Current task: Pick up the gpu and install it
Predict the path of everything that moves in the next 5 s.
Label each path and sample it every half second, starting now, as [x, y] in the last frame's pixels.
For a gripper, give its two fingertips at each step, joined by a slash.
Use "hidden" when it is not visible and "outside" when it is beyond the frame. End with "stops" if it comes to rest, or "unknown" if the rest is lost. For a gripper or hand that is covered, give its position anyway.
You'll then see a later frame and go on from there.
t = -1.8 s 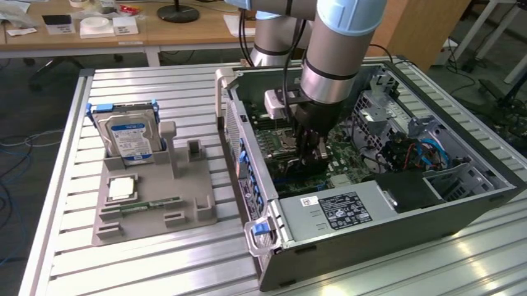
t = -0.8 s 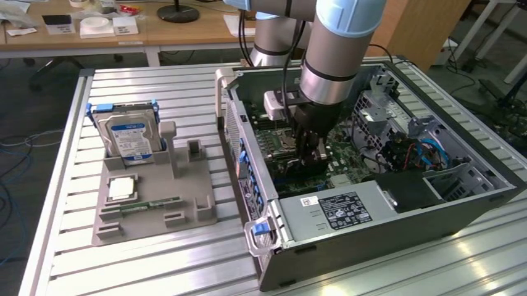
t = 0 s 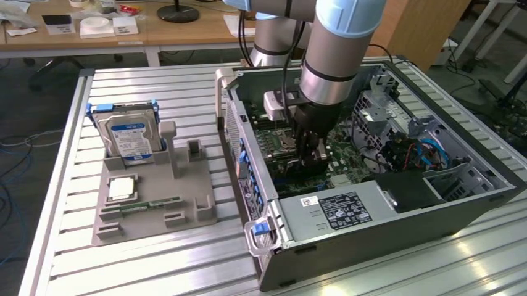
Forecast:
gripper: [298, 162]/[301, 169] [298, 162]/[301, 169] [298, 162]/[300, 169] [297, 161]/[301, 170] [298, 159]/[302, 169] [299, 154]/[303, 164] [301, 149]/[305, 158] [302, 146]/[306, 155] stops

